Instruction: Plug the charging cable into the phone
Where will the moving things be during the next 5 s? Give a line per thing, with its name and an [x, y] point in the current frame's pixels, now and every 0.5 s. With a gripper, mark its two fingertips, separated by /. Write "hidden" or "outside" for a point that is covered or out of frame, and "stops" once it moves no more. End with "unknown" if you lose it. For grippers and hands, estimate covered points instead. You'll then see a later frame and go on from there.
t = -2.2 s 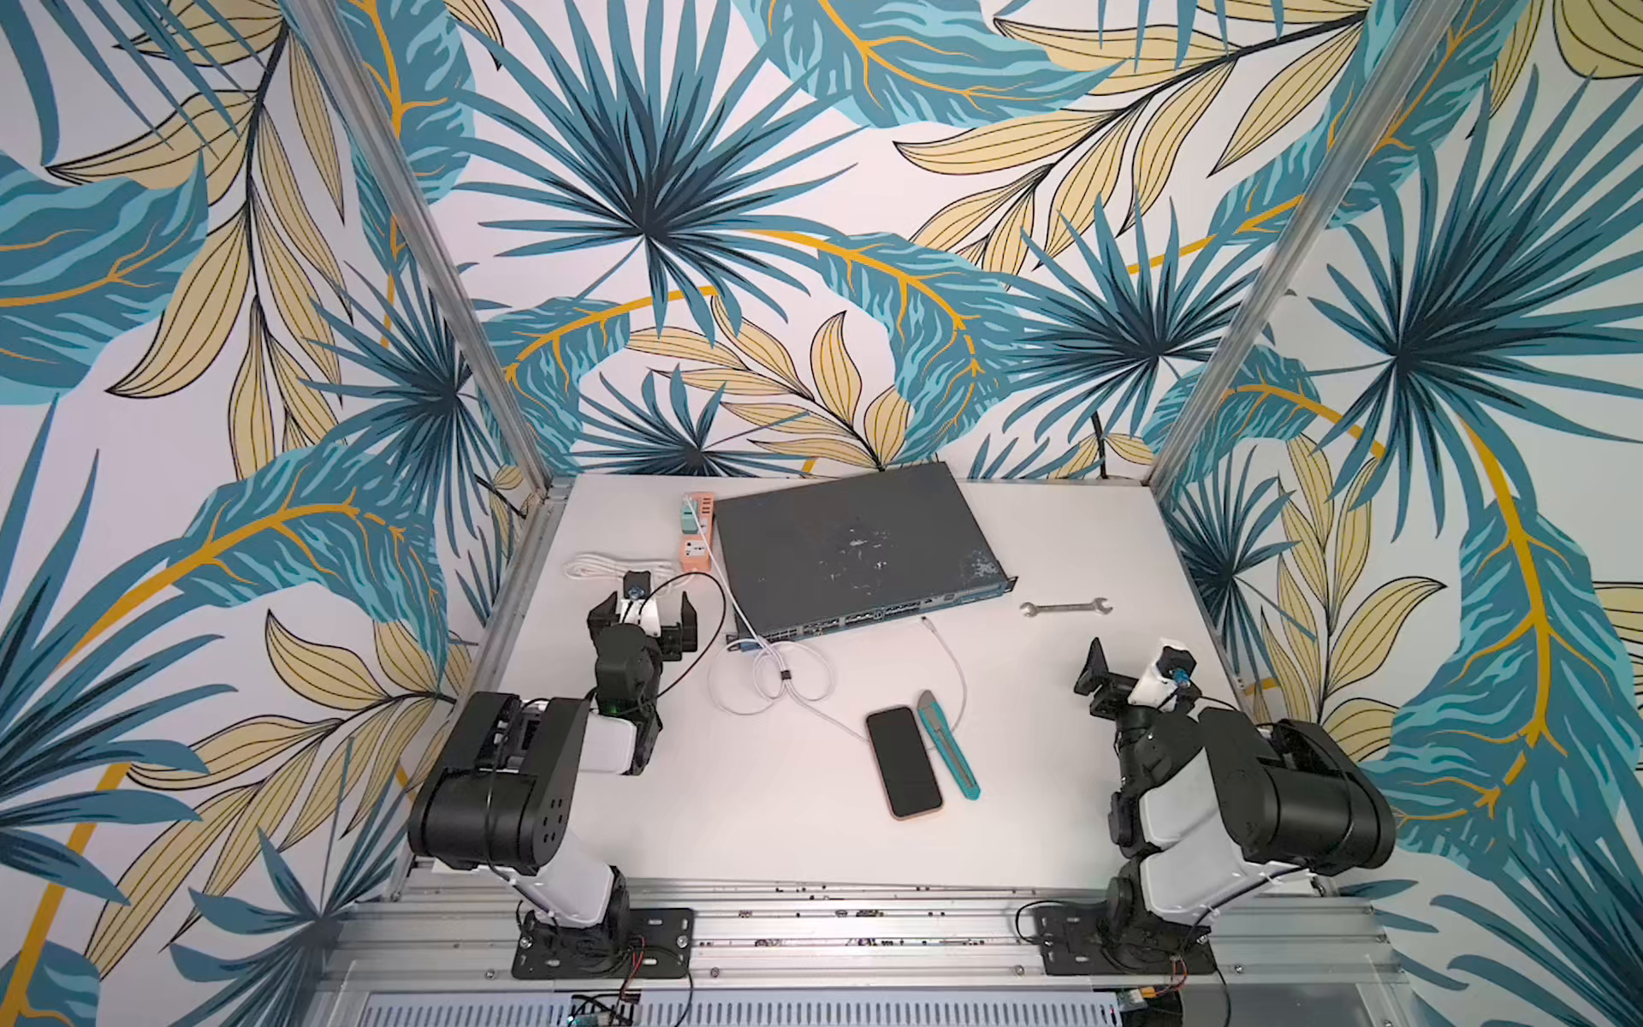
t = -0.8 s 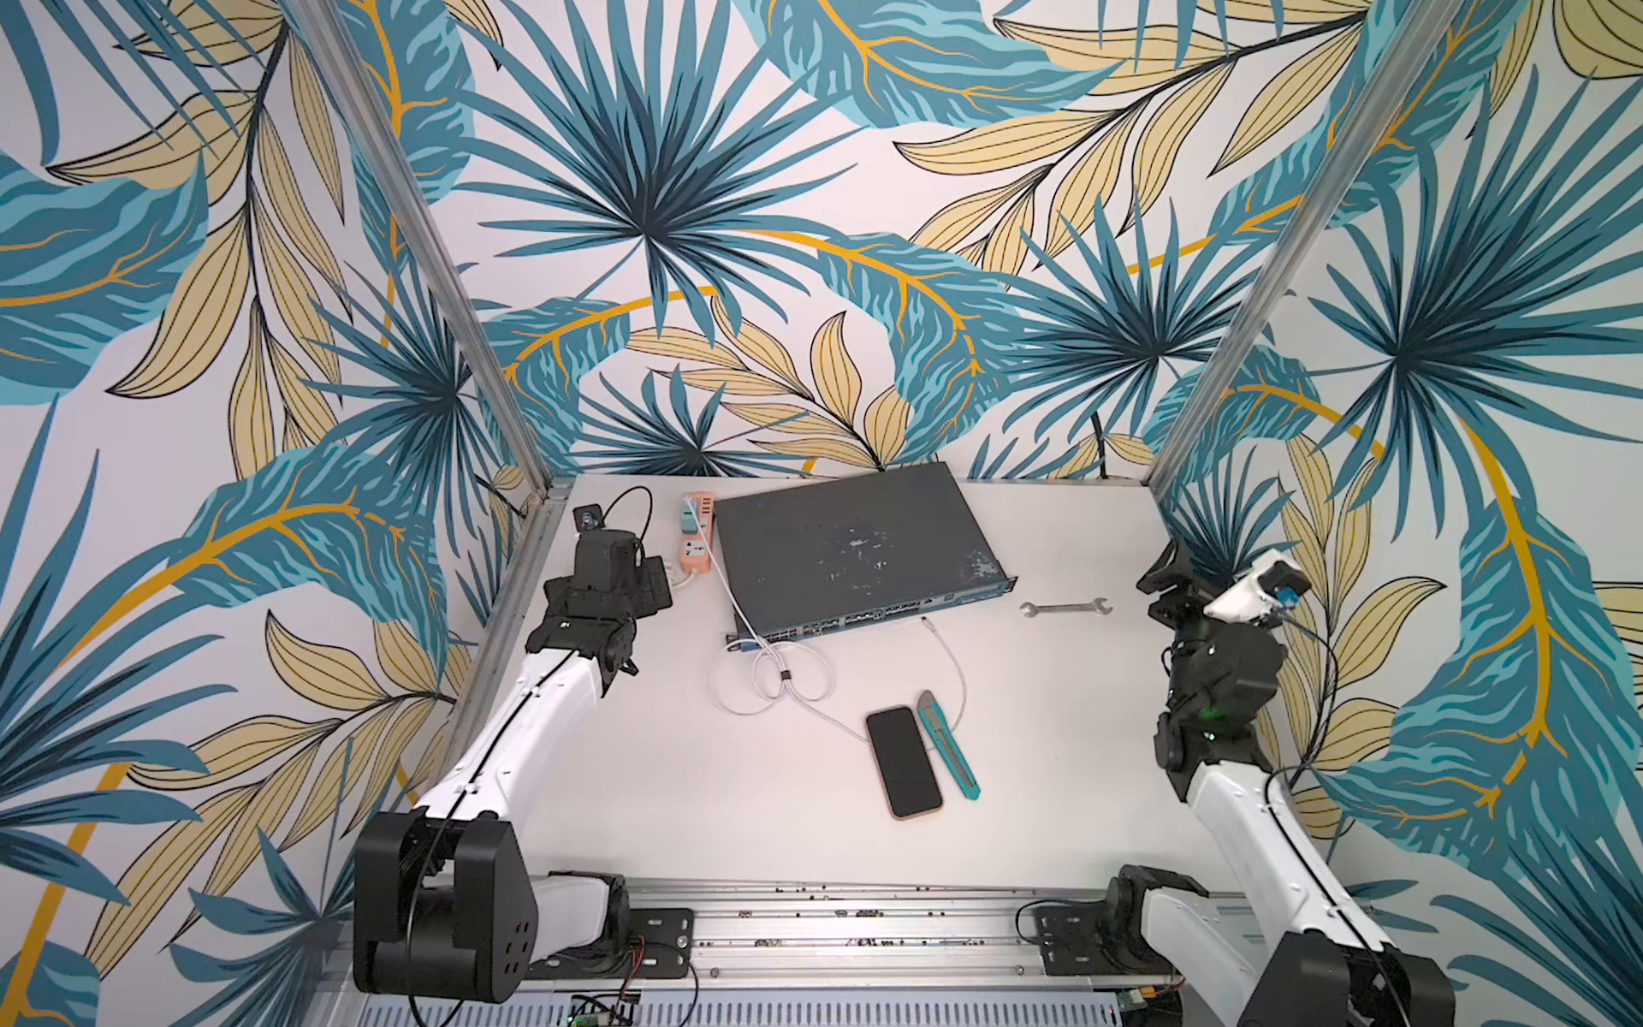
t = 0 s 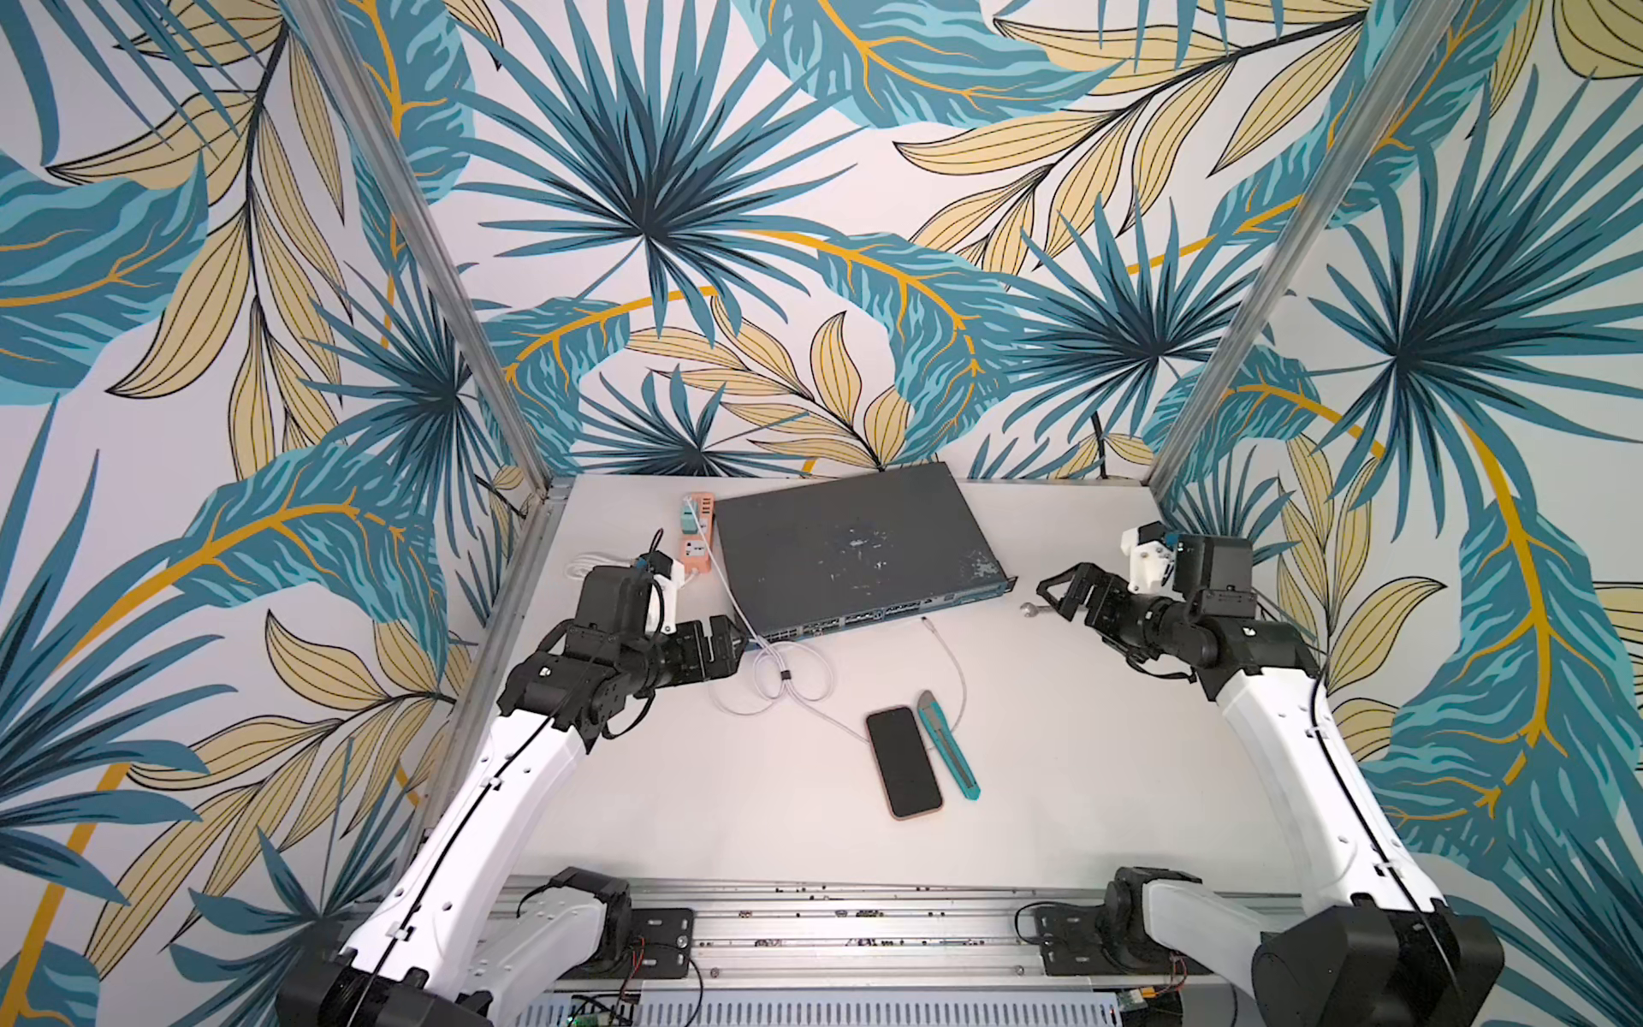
teal utility knife: [947, 745] [947, 745] [947, 745] [947, 745] [947, 745] [955, 741] [968, 734] [1058, 686] [1066, 684] stops
robot's left gripper: [685, 651]/[747, 640] [711, 680]/[769, 672] [716, 689]/[774, 680] [717, 699]/[774, 688] [716, 704]/[773, 693] [713, 708]/[771, 697] [712, 713]/[770, 700] [716, 708]/[773, 694] stops
robot's right gripper: [1040, 588]/[1087, 619] [970, 672]/[1028, 692] [950, 693]/[1000, 707] [942, 721]/[986, 726] [937, 736]/[979, 737] [938, 740]/[965, 740] [953, 720]/[974, 720] [1052, 663]/[1073, 670] [1074, 668]/[1093, 678] [1072, 643]/[1127, 680] [983, 622]/[1040, 641]

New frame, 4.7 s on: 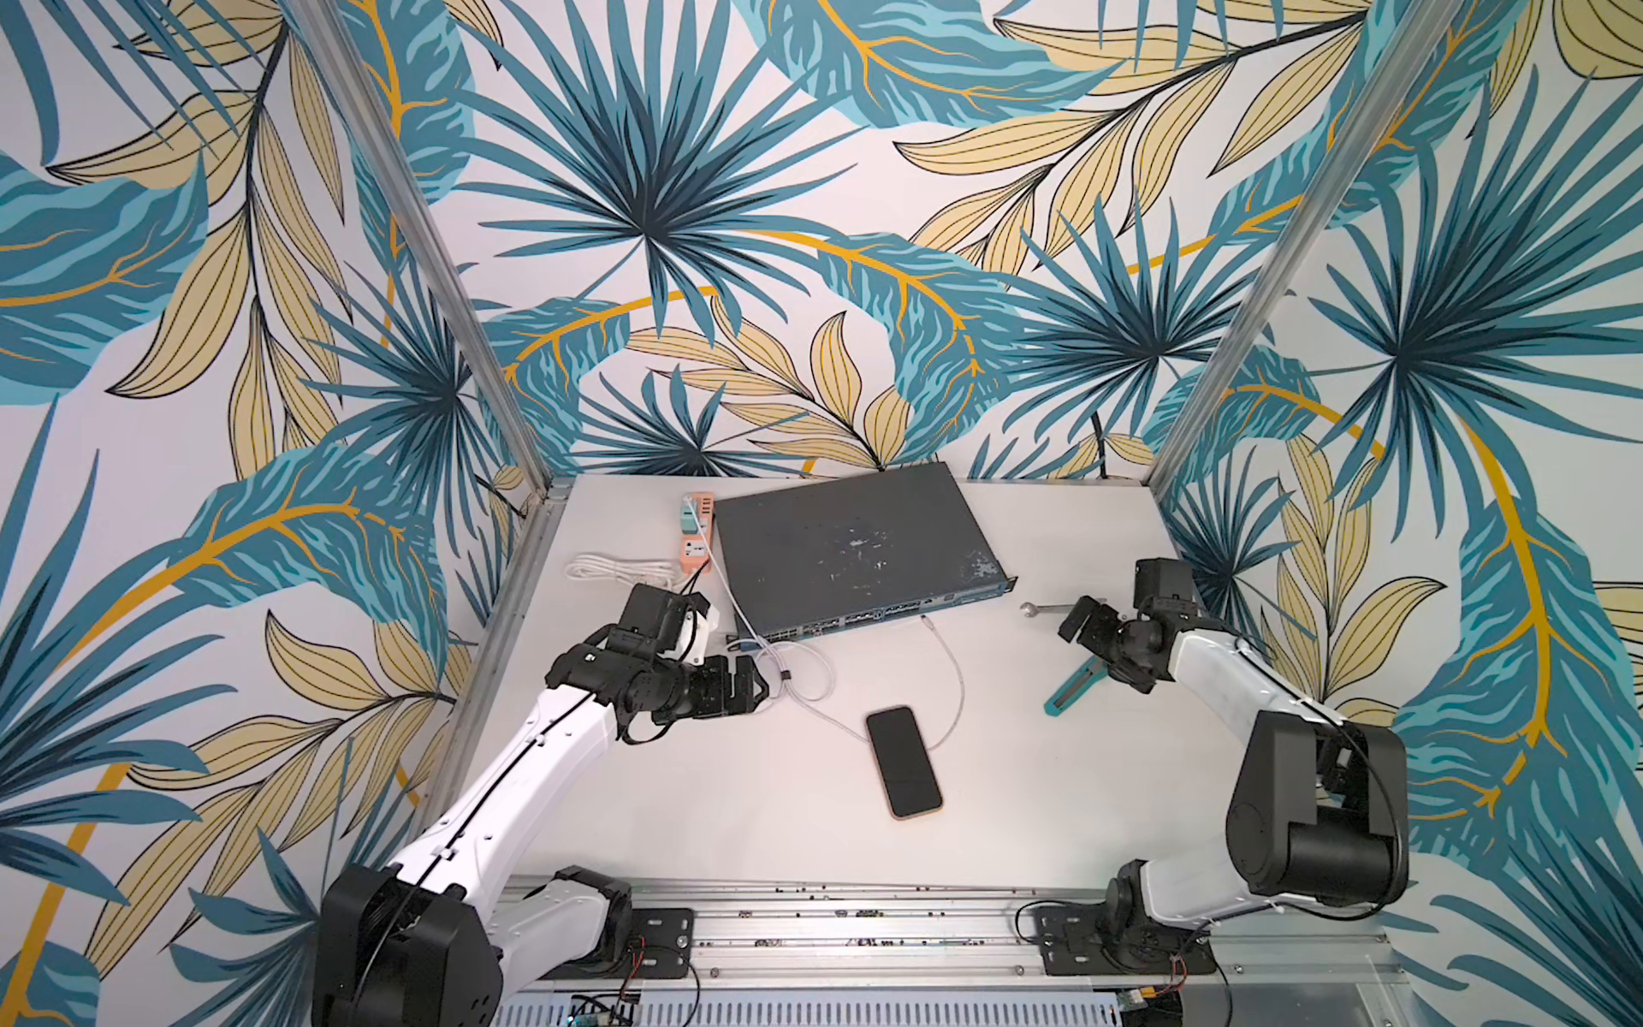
black smartphone: [904, 763] [904, 763] [904, 763] [904, 763] [904, 763] [904, 763] [904, 763] [897, 753] [835, 756] [780, 769] [770, 773]
robot's left gripper: [707, 701]/[767, 691] [712, 698]/[771, 689] [712, 697]/[771, 688] [713, 701]/[772, 691] [713, 706]/[771, 696] [712, 709]/[770, 700] [711, 712]/[770, 702] [708, 715]/[767, 704] [653, 695]/[716, 667] [601, 702]/[667, 664] [650, 687]/[711, 656]
robot's right gripper: [1063, 627]/[1115, 663] [922, 661]/[980, 666] [868, 725]/[929, 718] [881, 739]/[943, 734] [873, 750]/[934, 744] [869, 755]/[931, 743] [868, 748]/[926, 734] [871, 738]/[918, 724] [795, 736]/[836, 704] [727, 780]/[759, 733] [824, 625]/[882, 612]

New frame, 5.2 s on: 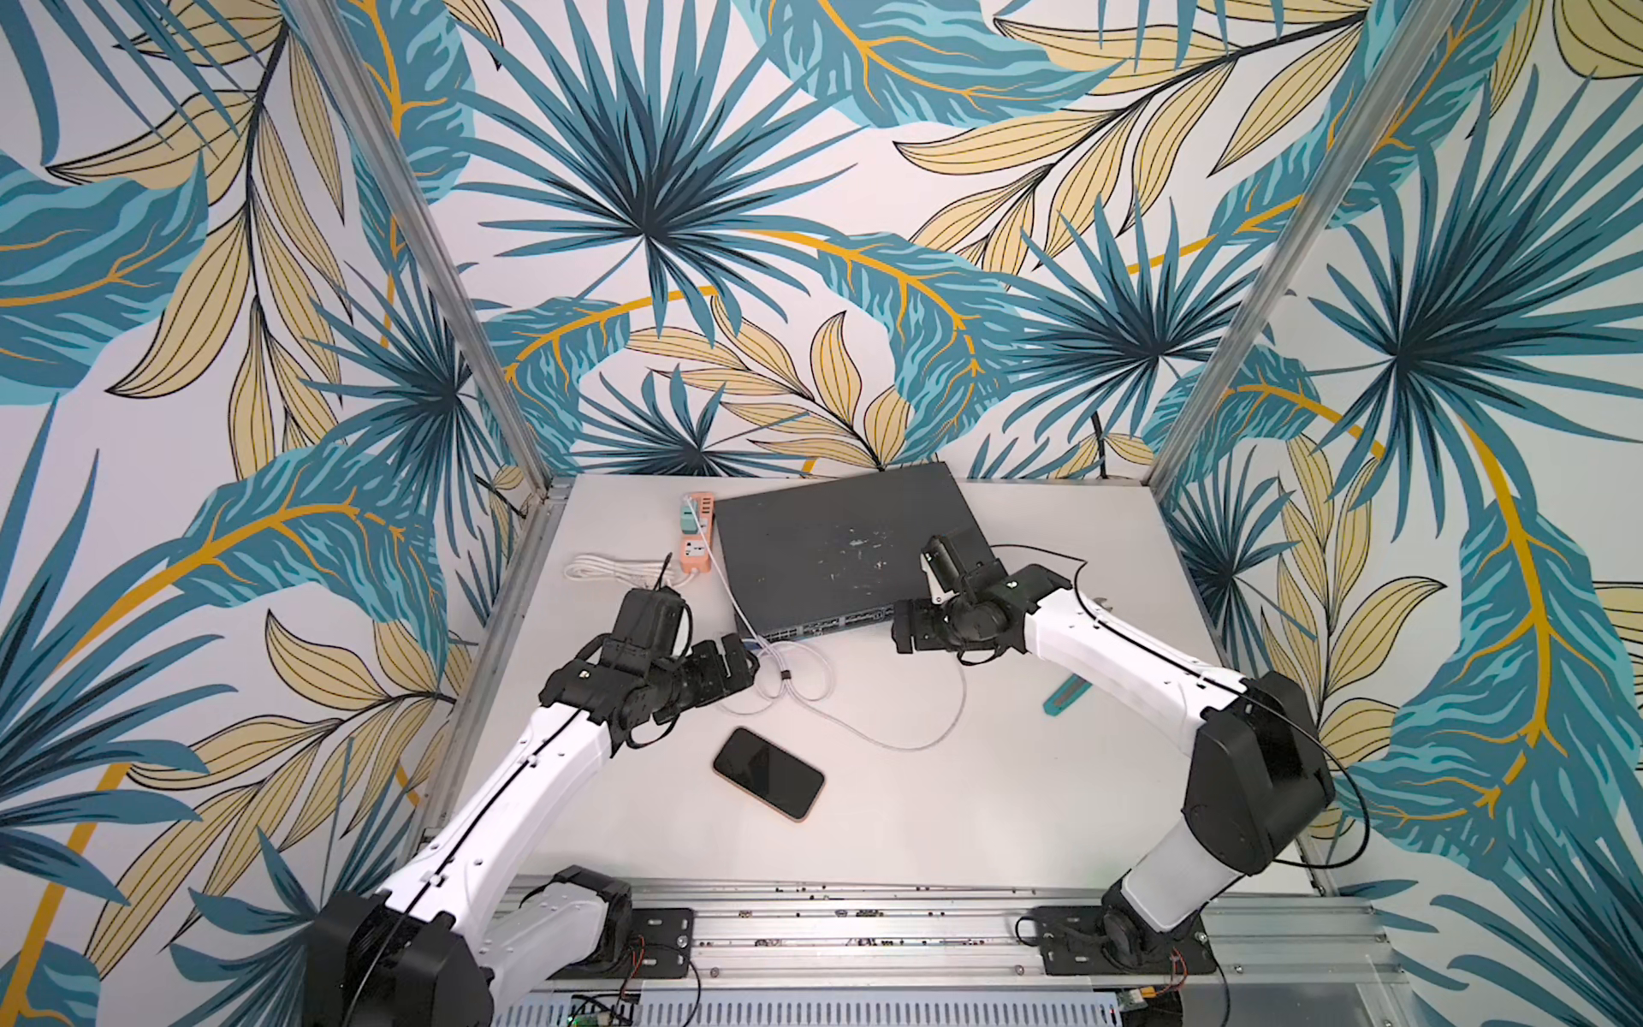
robot's left gripper: [699, 689]/[757, 663] [721, 679]/[778, 661] [712, 681]/[770, 664] [733, 668]/[783, 646] [825, 586]/[858, 561] [851, 567]/[879, 542] [792, 576]/[827, 547] [746, 633]/[794, 603] [732, 656]/[782, 626] [757, 645]/[798, 611] [848, 638]/[882, 604]
robot's right gripper: [893, 634]/[951, 632] [948, 666]/[986, 666] [960, 667]/[962, 667] [974, 646]/[976, 646] [936, 602]/[937, 602] [906, 585]/[907, 585] [890, 646]/[921, 637] [906, 675]/[935, 665] [928, 678]/[930, 677] [938, 624]/[940, 624] [942, 637]/[944, 636]

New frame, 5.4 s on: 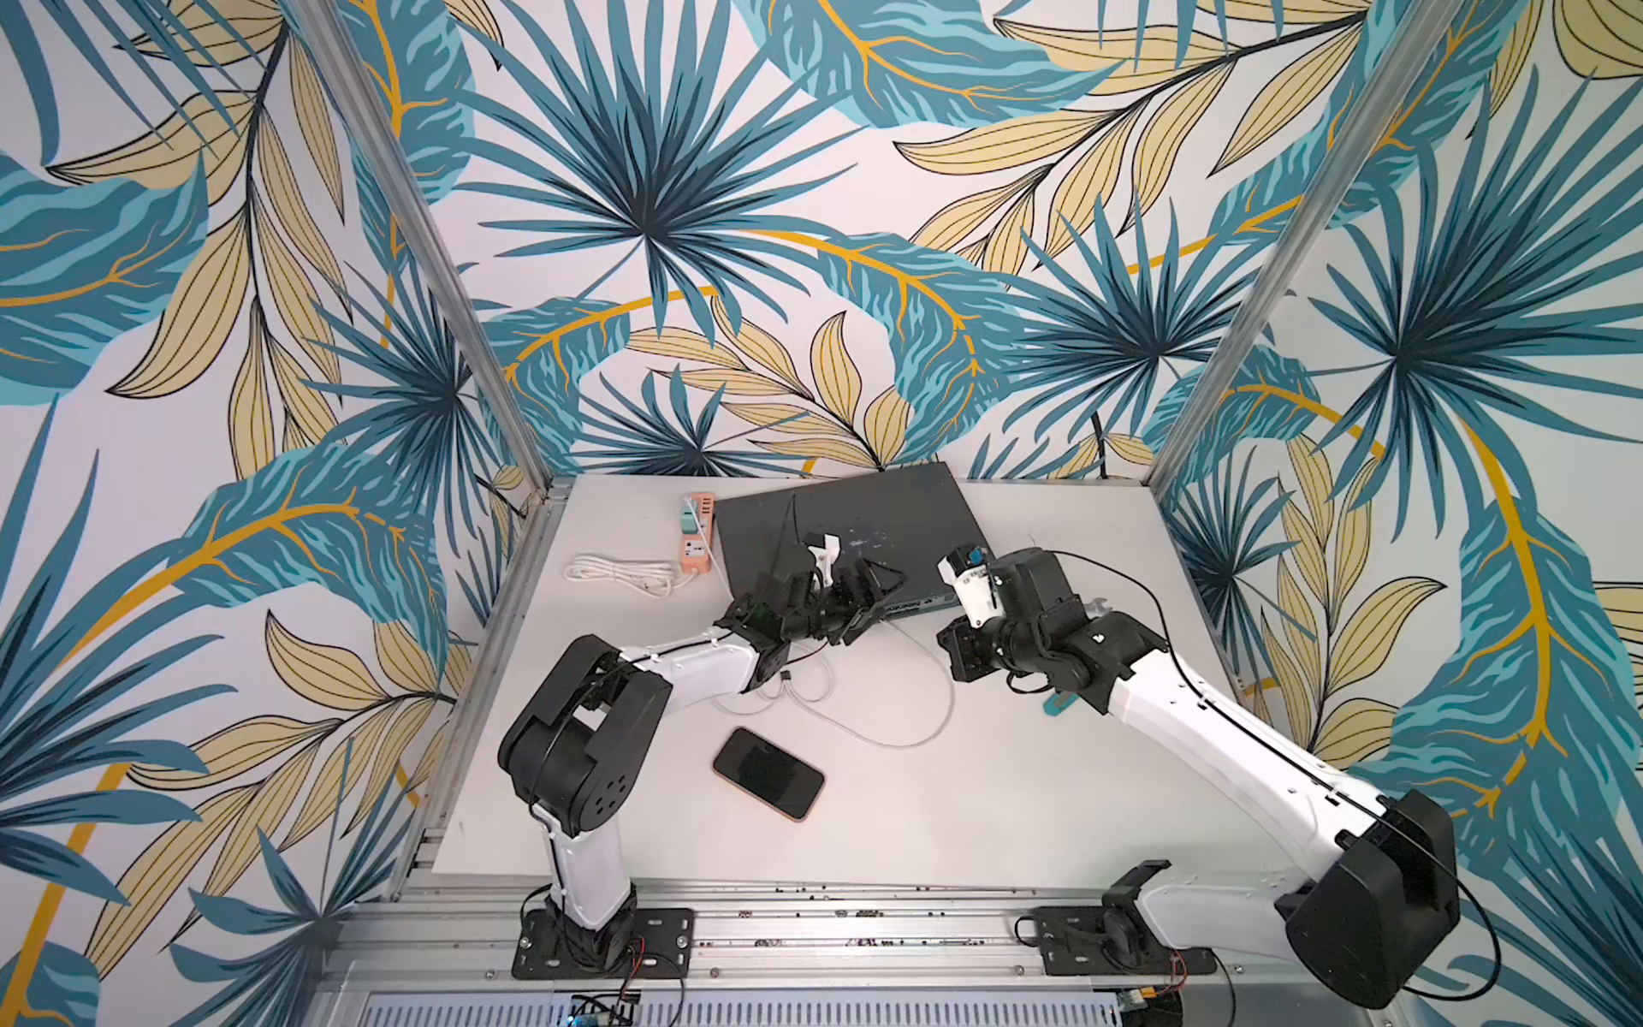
robot's left gripper: [884, 607]/[907, 578] [868, 621]/[894, 594] [798, 635]/[833, 606] [774, 648]/[811, 619] [777, 652]/[813, 622] [792, 658]/[827, 628] [794, 655]/[829, 625] [787, 660]/[828, 625] [799, 661]/[840, 628] [838, 666]/[879, 636] [811, 675]/[851, 642]
robot's right gripper: [939, 639]/[941, 639] [912, 677]/[946, 665] [911, 643]/[941, 634] [917, 648]/[931, 644] [937, 670]/[939, 670] [955, 714]/[956, 713] [948, 726]/[966, 723] [949, 727]/[953, 726] [946, 709]/[948, 708] [929, 697]/[954, 690] [915, 688]/[938, 678]

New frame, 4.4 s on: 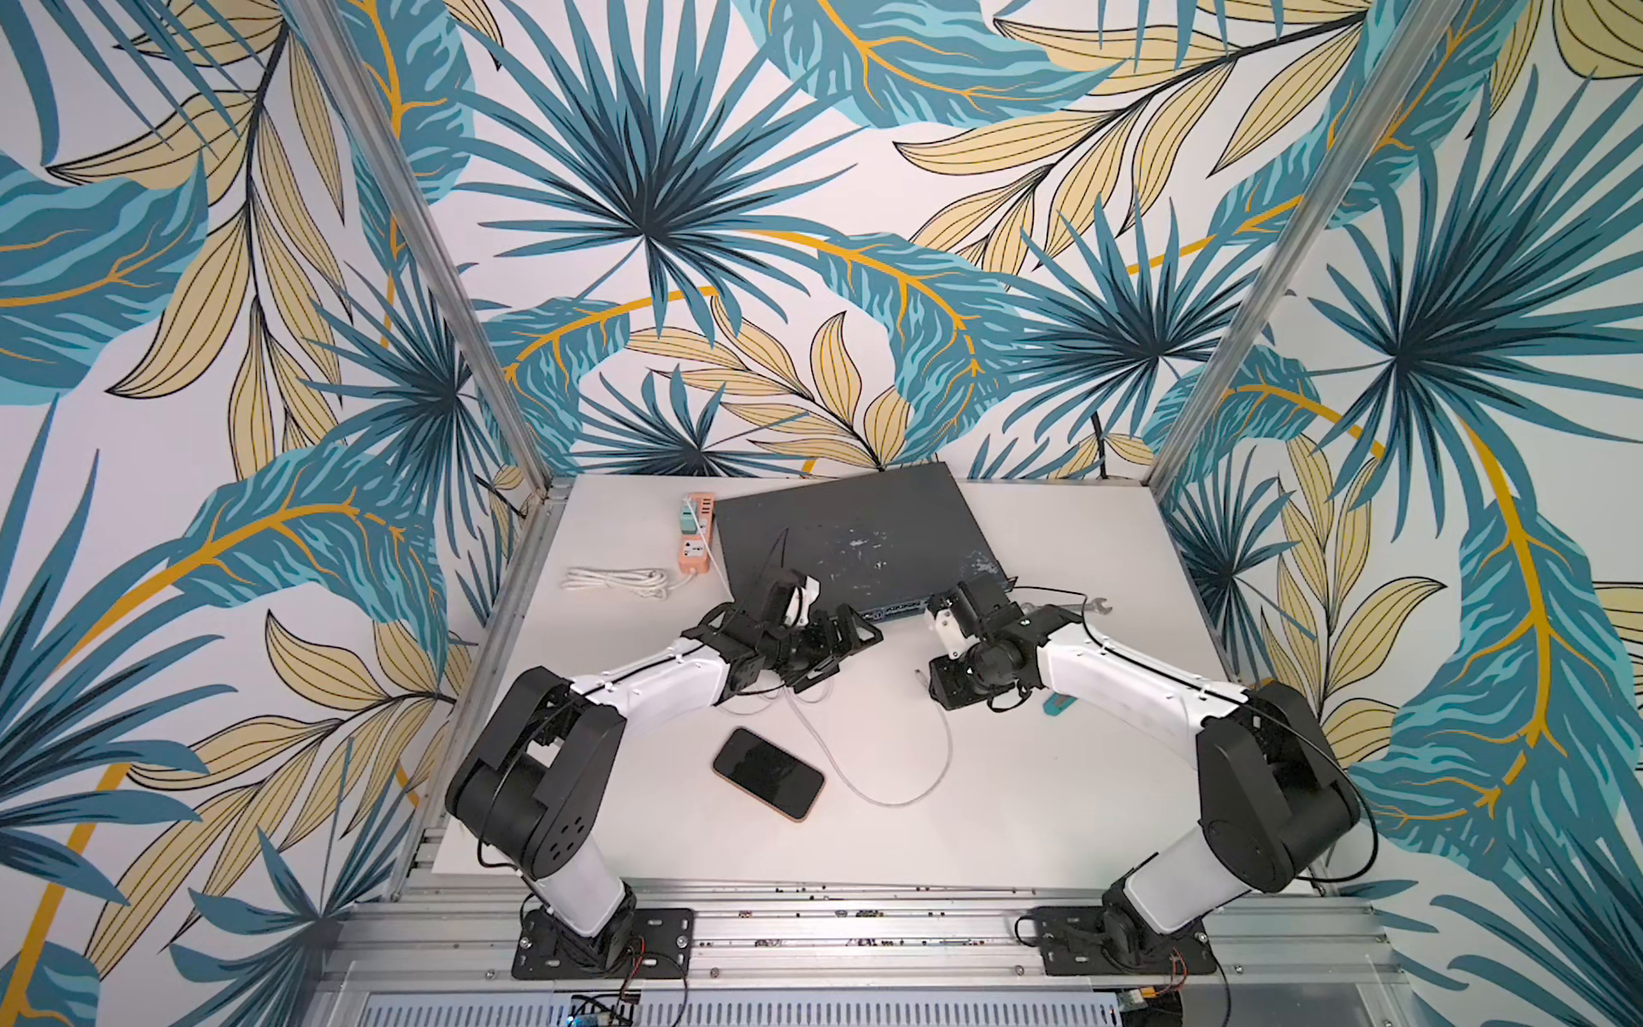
robot's left gripper: [839, 666]/[880, 636] [818, 671]/[859, 640] [798, 676]/[838, 642] [806, 677]/[846, 644] [797, 683]/[845, 657] [781, 696]/[833, 673] [763, 712]/[816, 689] [778, 707]/[822, 675] [840, 673]/[864, 632] [858, 631]/[871, 598] [845, 617]/[853, 593]
robot's right gripper: [932, 694]/[953, 688] [918, 691]/[942, 682] [921, 675]/[925, 673] [902, 656]/[927, 648] [923, 736]/[968, 742] [912, 777]/[938, 784] [922, 773]/[924, 773] [926, 711]/[928, 711] [912, 686]/[914, 686] stops

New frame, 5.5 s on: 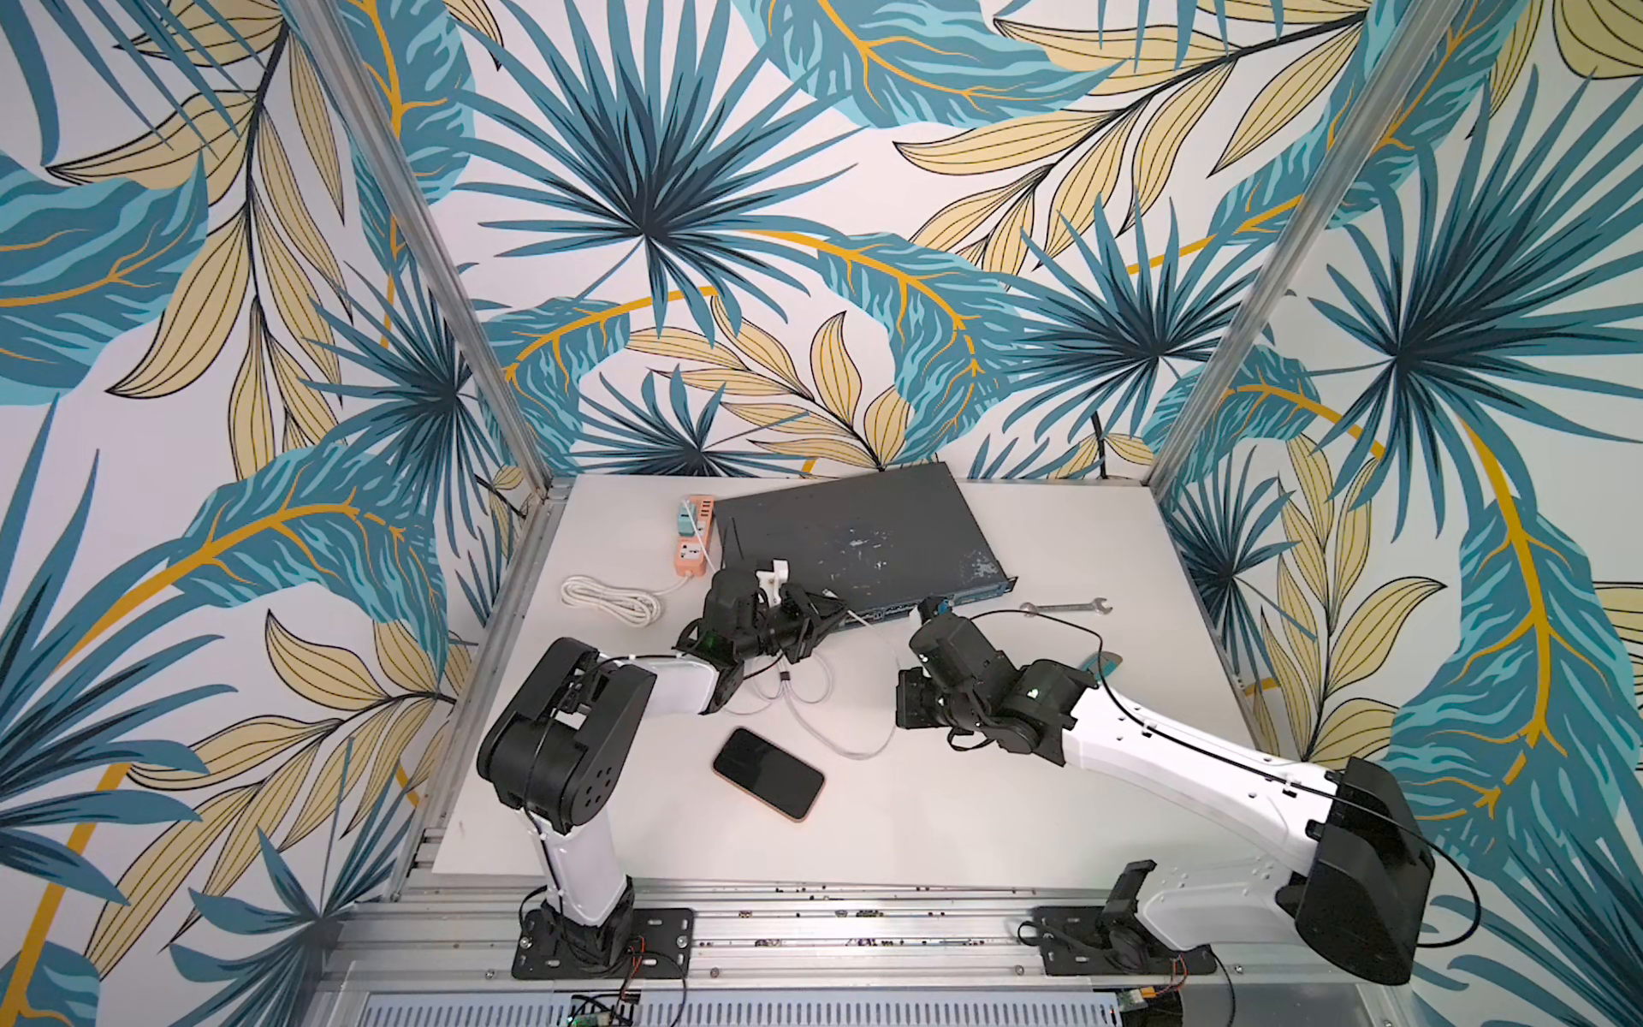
robot's right gripper: [900, 691]/[902, 691] [872, 669]/[916, 667] [838, 641]/[873, 633] [841, 637]/[863, 631] [857, 632]/[860, 631] [858, 641]/[861, 640] [855, 639]/[858, 638] [848, 624]/[860, 621] stops

